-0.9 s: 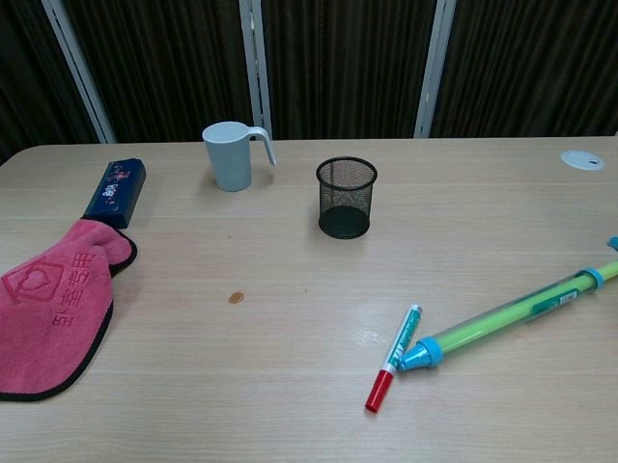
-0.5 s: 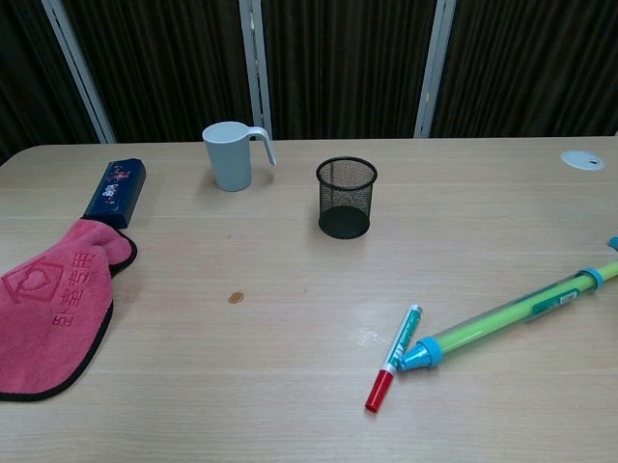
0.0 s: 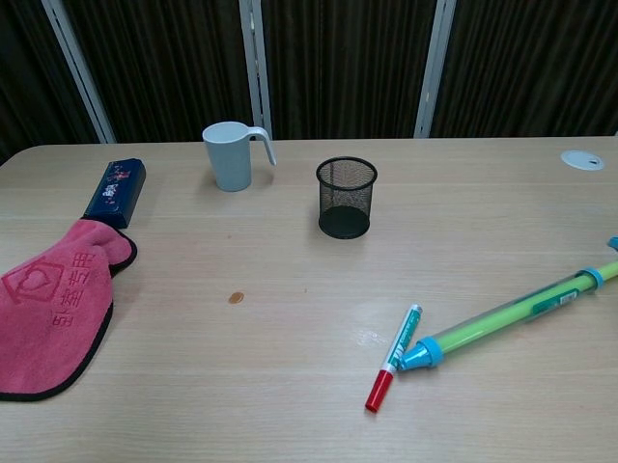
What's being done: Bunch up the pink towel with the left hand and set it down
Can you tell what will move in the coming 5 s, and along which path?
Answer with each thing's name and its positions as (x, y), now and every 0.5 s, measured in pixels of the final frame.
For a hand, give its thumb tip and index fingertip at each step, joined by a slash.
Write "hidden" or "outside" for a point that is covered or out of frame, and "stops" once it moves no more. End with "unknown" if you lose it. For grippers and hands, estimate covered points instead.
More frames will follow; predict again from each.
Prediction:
pink towel with black trim: (54, 311) (54, 311) (54, 311) (57, 319) (134, 268) (234, 239) (264, 271) (206, 279) (165, 268) (231, 291) (268, 301)
left robot hand: outside outside (24, 309)/(79, 226) (64, 306)/(94, 253) (145, 241)/(157, 206) (240, 210)/(247, 176) (265, 256)/(277, 224) (200, 273)/(215, 245) (160, 264)/(175, 237) (234, 287)/(249, 257) (263, 293)/(278, 261)

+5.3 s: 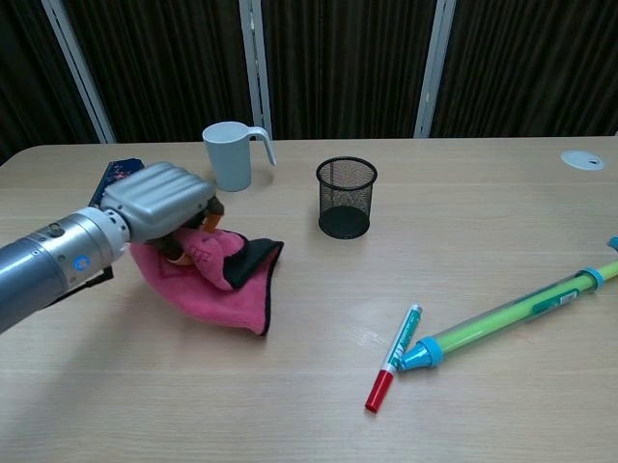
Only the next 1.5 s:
pink towel with black trim: (210, 277) (95, 251) (41, 261) (56, 284)
left robot hand: (192, 262)/(206, 232) (75, 230)/(95, 191) (12, 221)/(43, 170) outside

